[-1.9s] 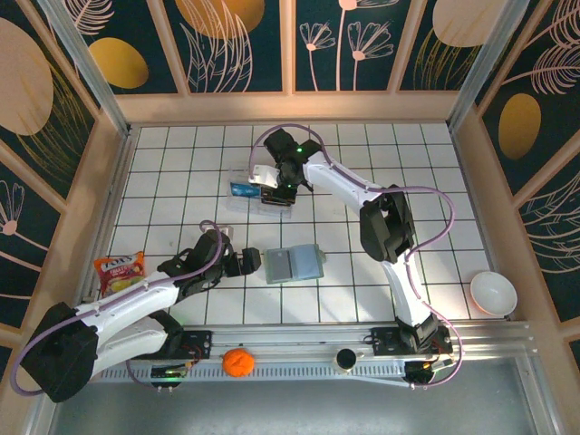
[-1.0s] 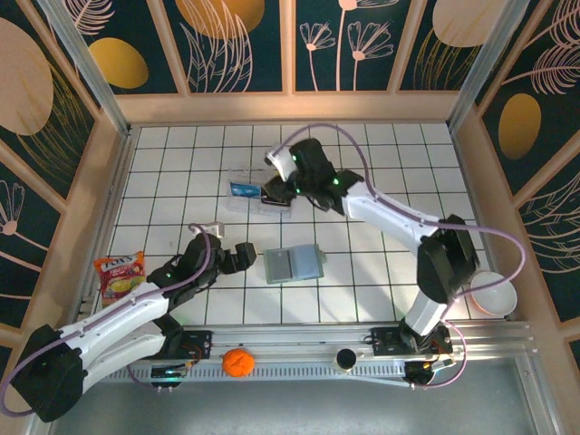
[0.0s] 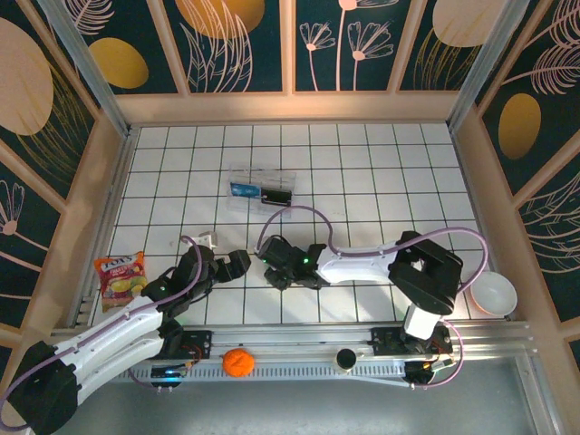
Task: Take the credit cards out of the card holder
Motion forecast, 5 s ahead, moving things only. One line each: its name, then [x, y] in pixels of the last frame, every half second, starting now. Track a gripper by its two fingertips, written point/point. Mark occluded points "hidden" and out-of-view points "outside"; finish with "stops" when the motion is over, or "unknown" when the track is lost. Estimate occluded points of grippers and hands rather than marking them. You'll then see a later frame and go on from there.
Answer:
robot's left gripper: [221, 262]/[245, 255] [225, 265]/[247, 260] [238, 260]/[257, 256] [234, 255]/[255, 252] [240, 259]/[254, 257] [264, 257]/[268, 256] [281, 260]/[286, 260] [300, 267]/[306, 268] [266, 266]/[276, 266] [262, 266]/[271, 266] [269, 270]/[273, 270]
robot's right gripper: [273, 275]/[279, 268] [275, 274]/[275, 274] [274, 267]/[280, 264] [274, 275]/[282, 269] [280, 271]/[280, 271] [277, 270]/[277, 270] [282, 254]/[291, 250] [307, 252]/[308, 251] [304, 265]/[304, 265] [310, 273]/[310, 273] [294, 265]/[295, 264]

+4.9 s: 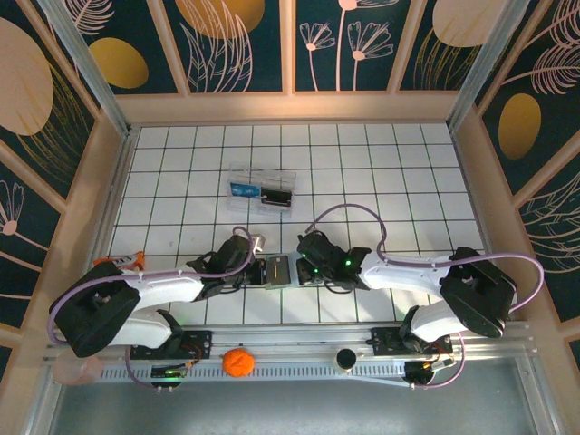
black credit card: [280, 270] [281, 270] [281, 270] [282, 270] [283, 270] [284, 270] [284, 269] [288, 268] [294, 266] [296, 259] [292, 243]
robot's right gripper: [301, 267]/[301, 267] [282, 269]/[285, 269] [282, 271]/[287, 270] [284, 271]/[290, 270] [286, 267]/[292, 265] [289, 267]/[296, 266] [292, 267]/[294, 267] [299, 264]/[299, 264] [302, 257]/[302, 257] [297, 264]/[301, 263] [298, 250]/[298, 250]

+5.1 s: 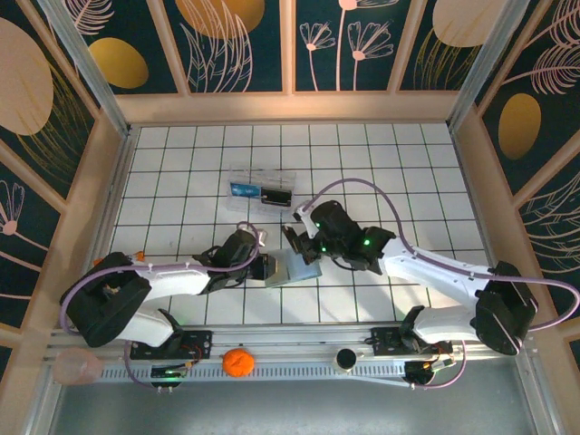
black credit card: [292, 239] [279, 209] [276, 196] stops
robot's left gripper: [270, 264]/[274, 264] [248, 253]/[274, 253] [227, 258]/[256, 255] [223, 260]/[253, 257] [223, 260]/[253, 257] [223, 261]/[253, 257] [224, 260]/[253, 257] [225, 258]/[253, 254] [221, 261]/[248, 255] [217, 265]/[244, 258] [227, 266]/[248, 262]
robot's right gripper: [297, 241]/[297, 241] [282, 203]/[282, 202] [281, 192]/[281, 192] [280, 192]/[280, 192] [279, 193]/[279, 193] [280, 195]/[280, 195] [276, 198]/[278, 189] [267, 179]/[274, 170] [268, 267]/[276, 259] [270, 275]/[277, 267] [271, 271]/[271, 271]

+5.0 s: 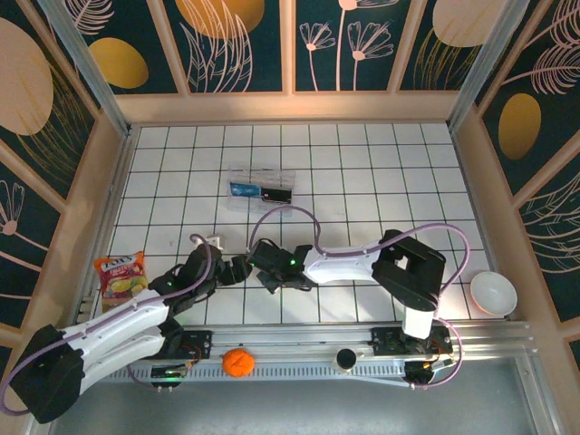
robot's left gripper: [226, 266]/[247, 262] [230, 259]/[254, 256] [228, 261]/[252, 257] [243, 262]/[252, 261] [262, 262]/[265, 262] [284, 264]/[288, 264] [292, 264]/[298, 265] [261, 258]/[267, 258] [259, 265]/[263, 265] stops
robot's right gripper: [271, 271]/[271, 271] [267, 270]/[276, 264] [270, 274]/[278, 268] [275, 270]/[275, 270] [274, 269]/[275, 268] [285, 254]/[294, 250] [298, 251]/[307, 248] [285, 263]/[287, 263] [290, 275]/[291, 275] [271, 264]/[277, 262] [272, 265]/[280, 263]

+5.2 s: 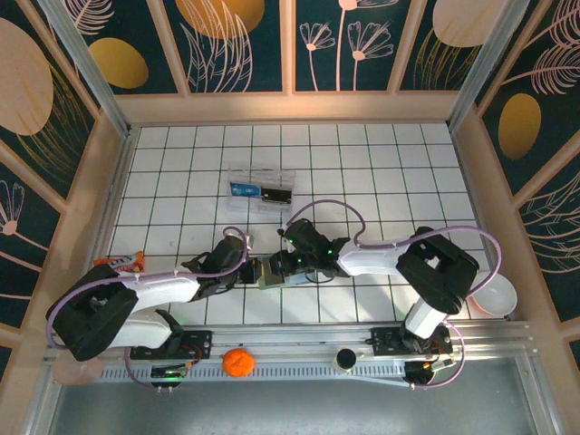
black credit card: [274, 271] [275, 271] [277, 270] [278, 269] [279, 269] [284, 267] [290, 266] [293, 267] [294, 267] [290, 257] [283, 208]
robot's left gripper: [258, 268]/[260, 268] [260, 267]/[260, 267] [258, 262]/[262, 263] [265, 266]/[266, 266] [265, 266]/[266, 266] [266, 266]/[266, 266] [267, 265]/[267, 265] [267, 264]/[267, 264] [268, 264]/[268, 264] [269, 262]/[269, 262] [248, 245]/[275, 245]
robot's right gripper: [273, 266]/[280, 264] [277, 267]/[284, 265] [276, 261]/[284, 260] [278, 263]/[285, 262] [284, 265]/[290, 264] [287, 265]/[288, 265] [295, 261]/[295, 261] [298, 261]/[298, 261] [293, 264]/[298, 263] [291, 252]/[291, 252] [286, 210]/[286, 210]

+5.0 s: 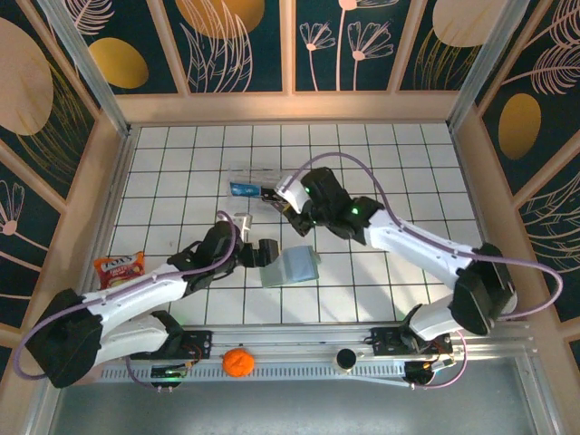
black credit card: [283, 208] [276, 193] stops
robot's left gripper: [249, 245]/[275, 246] [222, 253]/[252, 250] [215, 250]/[247, 248] [215, 250]/[247, 248] [215, 250]/[247, 247] [212, 234]/[244, 230] [176, 189]/[210, 179] [141, 209]/[173, 196] [150, 197]/[183, 190] [153, 197]/[186, 191] [149, 206]/[182, 198]
robot's right gripper: [286, 210]/[286, 210] [278, 187]/[278, 187] [274, 186]/[274, 186] [275, 192]/[275, 192] [272, 197]/[273, 192] [270, 184]/[278, 169] [303, 182]/[335, 171] [353, 166]/[387, 170] [370, 174]/[404, 177] [377, 176]/[411, 179] [406, 175]/[439, 183]

